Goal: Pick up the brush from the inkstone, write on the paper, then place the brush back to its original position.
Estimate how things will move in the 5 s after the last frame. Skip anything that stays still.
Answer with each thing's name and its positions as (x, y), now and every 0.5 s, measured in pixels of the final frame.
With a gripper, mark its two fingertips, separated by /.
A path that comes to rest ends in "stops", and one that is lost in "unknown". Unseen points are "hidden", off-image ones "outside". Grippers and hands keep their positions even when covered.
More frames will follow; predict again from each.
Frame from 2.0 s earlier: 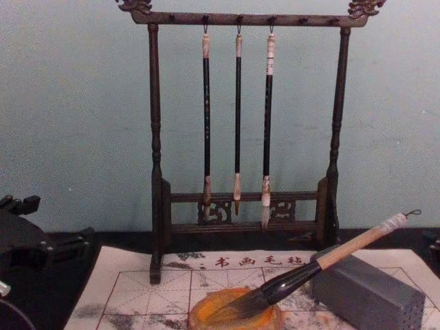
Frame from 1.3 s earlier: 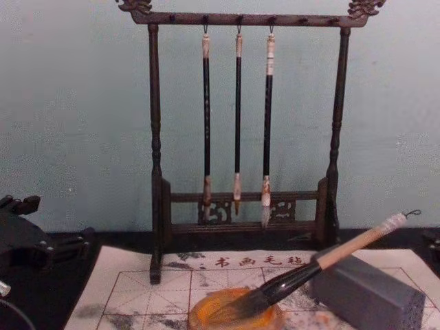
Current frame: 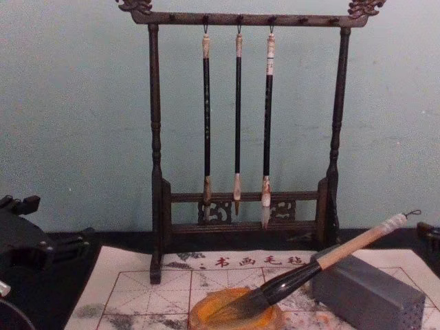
right gripper: (420, 229)/(430, 261) (403, 222)/(417, 258) (386, 215)/(404, 254) (369, 208)/(390, 250) (367, 206)/(387, 248) (364, 205)/(383, 247) (362, 204)/(379, 245) (362, 205)/(379, 244) (363, 208)/(379, 242) (368, 216)/(378, 235) (371, 219)/(379, 232)

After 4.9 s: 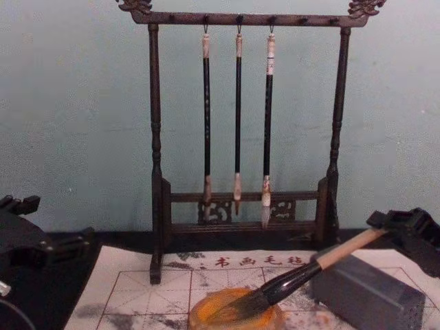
large calligraphy brush with wooden handle: (305, 272) (308, 269) (311, 266) (313, 258) (321, 254) (334, 253) (352, 271) (369, 288) (382, 302) (388, 310) (388, 309)
right gripper: (371, 219)/(379, 232) (374, 216)/(382, 229) (377, 212)/(385, 226) (380, 203)/(389, 219) (390, 195)/(400, 212) (406, 187)/(416, 206) (421, 197)/(431, 217) (429, 211)/(438, 230) (427, 229)/(437, 249) (420, 243)/(433, 262) (412, 249)/(429, 267)

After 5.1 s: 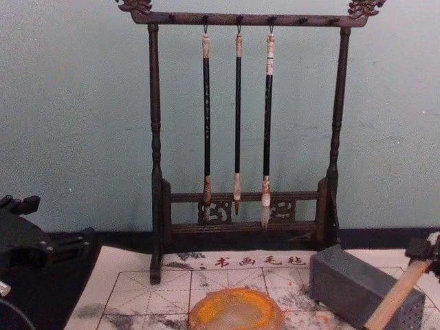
large calligraphy brush with wooden handle: (388, 308) (389, 309) (389, 309) (390, 306) (391, 303) (385, 297) (368, 286) (351, 276) (337, 268) (323, 258) (312, 259)
right gripper: (410, 250)/(428, 268) (410, 251)/(427, 270) (411, 251)/(427, 270) (420, 241)/(432, 261) (430, 231)/(437, 252) (432, 220)/(438, 241) (424, 208)/(435, 227) (413, 202)/(425, 220) (400, 200)/(412, 217) (386, 195)/(398, 212) (371, 196)/(384, 213)

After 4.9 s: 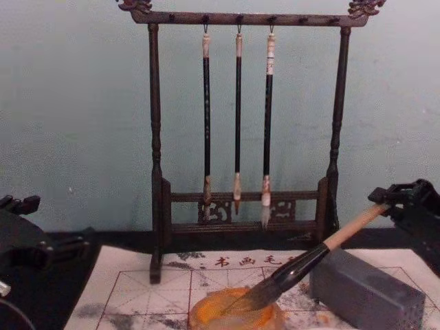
large calligraphy brush with wooden handle: (313, 258) (306, 260) (303, 262) (303, 264) (305, 265) (306, 266) stops
right gripper: (373, 196)/(385, 213) (365, 197)/(378, 214) (361, 200)/(374, 217) (363, 203)/(375, 220) (367, 204)/(378, 221) (368, 207)/(380, 224) (369, 212)/(381, 228) (369, 212)/(381, 229) (364, 206)/(380, 238) (362, 199)/(380, 241) (363, 192)/(385, 241)

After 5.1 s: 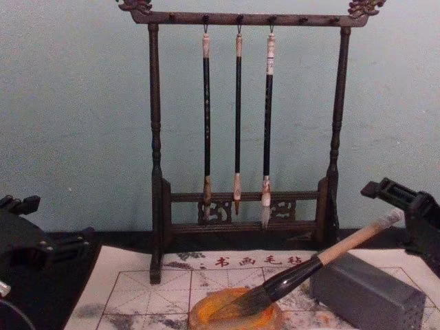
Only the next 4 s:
right gripper: (365, 190)/(389, 240) (390, 209)/(410, 258) (406, 250)/(428, 292) (410, 251)/(432, 295) stops

